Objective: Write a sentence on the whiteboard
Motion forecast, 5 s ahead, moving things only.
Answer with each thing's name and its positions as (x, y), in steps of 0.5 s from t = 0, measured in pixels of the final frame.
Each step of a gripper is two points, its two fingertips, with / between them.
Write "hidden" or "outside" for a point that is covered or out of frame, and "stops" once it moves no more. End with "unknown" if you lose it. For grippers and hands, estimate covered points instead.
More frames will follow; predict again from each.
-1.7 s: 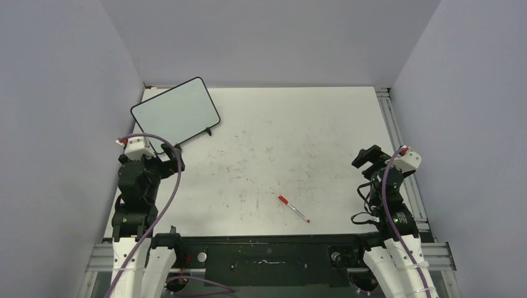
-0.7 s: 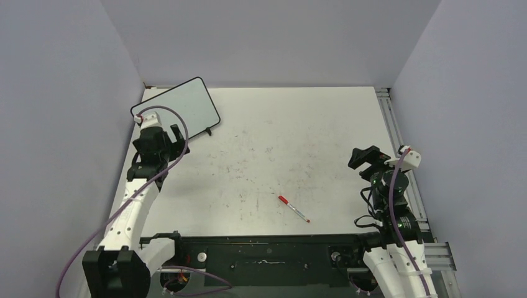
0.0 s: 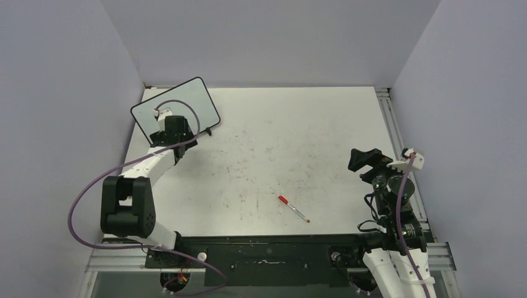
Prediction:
black-framed whiteboard: (176, 115) (176, 115) (176, 115) (176, 115) (179, 115) (182, 115) (201, 119) (214, 127) (226, 133) (228, 138) (229, 140)
robot's left gripper: (168, 150)/(187, 141) (172, 147)/(184, 142) (174, 151)/(182, 148) (174, 151)/(179, 149) (175, 149)/(178, 148) (177, 150)/(180, 149) (194, 154)/(197, 153) (205, 159)/(208, 160) (211, 165)/(214, 166) (209, 169)/(213, 169) (210, 170)/(213, 171)
robot's right gripper: (354, 149)/(375, 159) (352, 150)/(373, 160) (349, 150)/(370, 160) (344, 150)/(365, 160) (338, 150)/(358, 158) (338, 150)/(357, 158) (337, 150)/(356, 158) (336, 151)/(357, 158) (336, 154)/(356, 161) (336, 157)/(356, 164) (334, 163)/(354, 170)

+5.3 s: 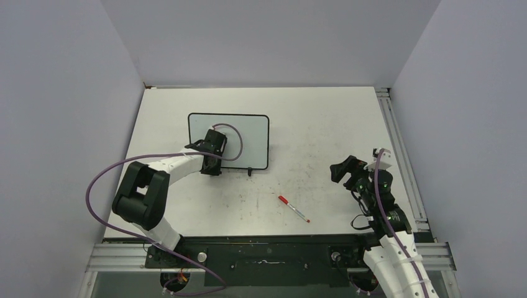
black-framed whiteboard: (229, 141) (230, 142) (236, 153) (241, 158) stops
robot's left gripper: (211, 173)/(214, 173) (214, 176)/(218, 176) (220, 187)/(224, 187) (226, 192)/(232, 192) (223, 189)/(239, 189) (221, 152)/(243, 155) (214, 149)/(236, 157) (214, 149)/(236, 158) (216, 149)/(238, 160) (224, 155)/(245, 170) (228, 160)/(247, 177)
robot's right gripper: (331, 167)/(352, 173) (328, 168)/(348, 174) (320, 170)/(341, 175) (306, 178)/(327, 180) (294, 189)/(316, 189) (292, 207)/(311, 205) (297, 215)/(309, 213) (294, 219)/(304, 216) (292, 222)/(300, 220) (293, 220)/(296, 220) (291, 212)/(294, 211)

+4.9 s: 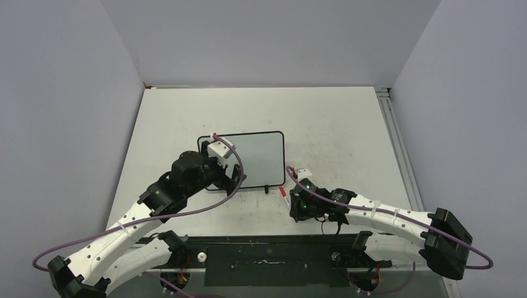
white marker pen: (290, 206) (278, 210) (279, 230) (277, 237) (277, 236) (279, 230) (279, 221) (280, 218) stops
red marker cap: (282, 192) (266, 197) (264, 219) hidden hidden hidden hidden hidden hidden hidden hidden
robot's left gripper: (226, 159)/(246, 175) (251, 189)/(260, 214) (255, 207)/(258, 234) (259, 221)/(259, 235) (259, 231)/(259, 236) (257, 229)/(258, 232) (256, 220)/(257, 223) (260, 225)/(260, 228) (260, 226)/(260, 229) (259, 226)/(260, 229) (264, 218)/(264, 221)
robot's right gripper: (292, 214)/(295, 213) (282, 216)/(285, 215) (283, 235)/(285, 234) (281, 244)/(282, 243) (280, 245)/(282, 244) (273, 241)/(286, 231) (270, 230)/(285, 223) (267, 224)/(275, 220) (266, 227)/(269, 225) (267, 227)/(269, 225) (271, 219)/(273, 217)

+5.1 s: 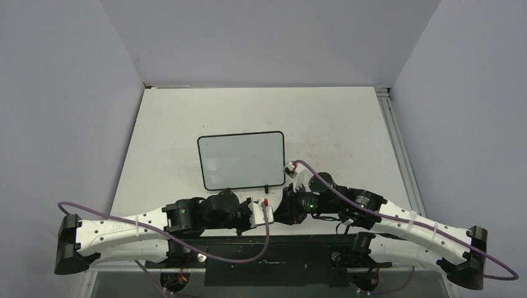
white marker pen: (280, 215) (282, 211) (291, 207) (302, 202) (314, 189) (327, 173) (334, 166) (334, 167) (334, 166) (336, 168) (332, 169)
robot's left gripper: (264, 217)/(265, 220) (270, 211)/(271, 214) (262, 214)/(263, 217) (253, 211)/(254, 214) (231, 186)/(233, 188) (190, 165)/(193, 165) (184, 182)/(186, 181) (185, 189)/(187, 188) (182, 192)/(189, 188) (167, 186)/(184, 176) (188, 174)/(205, 171)
robot's right gripper: (271, 219)/(274, 217) (278, 211)/(280, 209) (288, 207)/(290, 204) (295, 207)/(298, 204) (309, 183)/(312, 182) (324, 165)/(328, 165) (327, 163)/(330, 163) (327, 164)/(330, 164) (327, 163)/(331, 163) (329, 164)/(332, 164) (326, 168)/(329, 168)

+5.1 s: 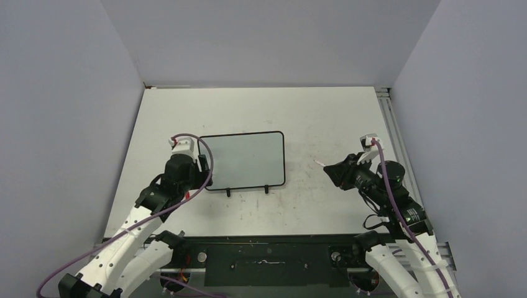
white marker pen: (330, 170) (324, 163) (322, 161) (322, 161) (324, 161) (325, 161) (325, 162) (325, 163) (317, 166) (290, 173) (258, 181)
robot's left gripper: (193, 175)/(210, 173) (213, 190)/(227, 189) (223, 192)/(236, 192) (228, 196)/(241, 198) (229, 196)/(243, 198) (230, 193)/(245, 195) (238, 196)/(252, 199) (243, 194)/(260, 198) (216, 156)/(235, 159) (200, 159)/(215, 158) (201, 159)/(211, 158)
robot's right gripper: (325, 167)/(328, 167) (320, 161)/(323, 160) (319, 160)/(322, 159) (318, 158)/(321, 157) (319, 158)/(322, 157) (321, 159)/(324, 158) (321, 160)/(324, 159) (321, 161)/(324, 161) (315, 162)/(318, 161) (290, 169)/(293, 168) (253, 179)/(256, 177)

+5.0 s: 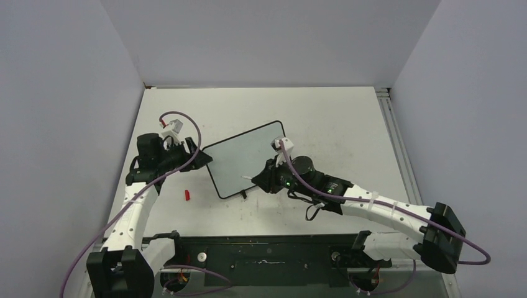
white marker pen: (259, 181) (238, 168) (232, 168) (231, 166) (229, 165) (227, 169) (228, 173) (228, 172) (227, 169) stops
robot's right gripper: (254, 179)/(256, 177) (232, 167)/(235, 165) (227, 166)/(229, 165) (224, 165)/(227, 163) (224, 162)/(226, 161) (222, 167)/(225, 165) (223, 172)/(226, 170) (224, 172)/(227, 170) (222, 167)/(225, 165) (221, 162)/(224, 160) (221, 161)/(224, 159)

